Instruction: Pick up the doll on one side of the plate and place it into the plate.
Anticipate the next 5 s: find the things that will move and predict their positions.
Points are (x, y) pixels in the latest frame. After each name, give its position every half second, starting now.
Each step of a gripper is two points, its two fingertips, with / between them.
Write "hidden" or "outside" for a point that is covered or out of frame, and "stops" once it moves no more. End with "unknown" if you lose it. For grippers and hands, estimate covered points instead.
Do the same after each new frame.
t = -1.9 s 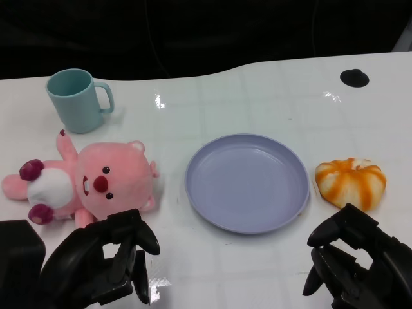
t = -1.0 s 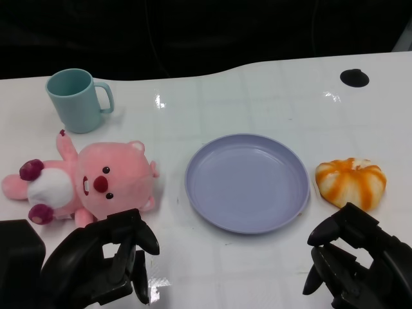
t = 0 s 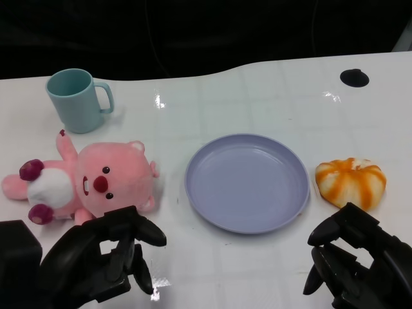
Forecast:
pink plush doll: (88, 183) (88, 183) (88, 183) (88, 183) (88, 183) (88, 183) (88, 182) (88, 179) (86, 177) (84, 175) (89, 176)
left gripper: (138, 245)/(165, 243) (141, 225)/(164, 199) (135, 229)/(142, 164) (111, 216)/(113, 136) (80, 203)/(83, 124) (69, 206)/(75, 136) (63, 207)/(73, 145) (63, 205)/(80, 151) (64, 201)/(77, 155) (65, 197)/(74, 158) (81, 196)/(78, 158)

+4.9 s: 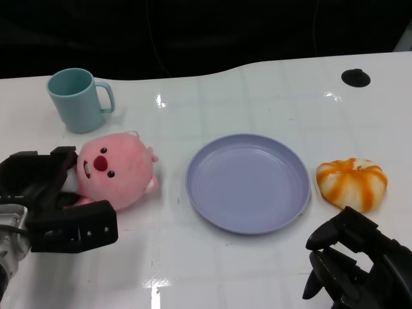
pink plush doll: (88, 178) (97, 169) (137, 141) (200, 137) (236, 147) (241, 159) (240, 172) (239, 177) stops
left gripper: (79, 198)/(76, 161) (90, 187)/(86, 147) (131, 165)/(126, 119) (185, 159)/(190, 114) (217, 163)/(226, 125) (227, 164)/(239, 119) (234, 165)/(248, 107) (221, 171)/(236, 110) (194, 183)/(211, 130) (158, 196)/(186, 177) (128, 211)/(164, 220)
right gripper: (312, 254)/(307, 247) (311, 254)/(306, 247) (309, 254)/(304, 248) (306, 255)/(302, 249) (305, 256)/(300, 250) (304, 256)/(300, 250) (304, 257)/(299, 250) (304, 257)/(300, 250) (305, 256)/(300, 250) stops

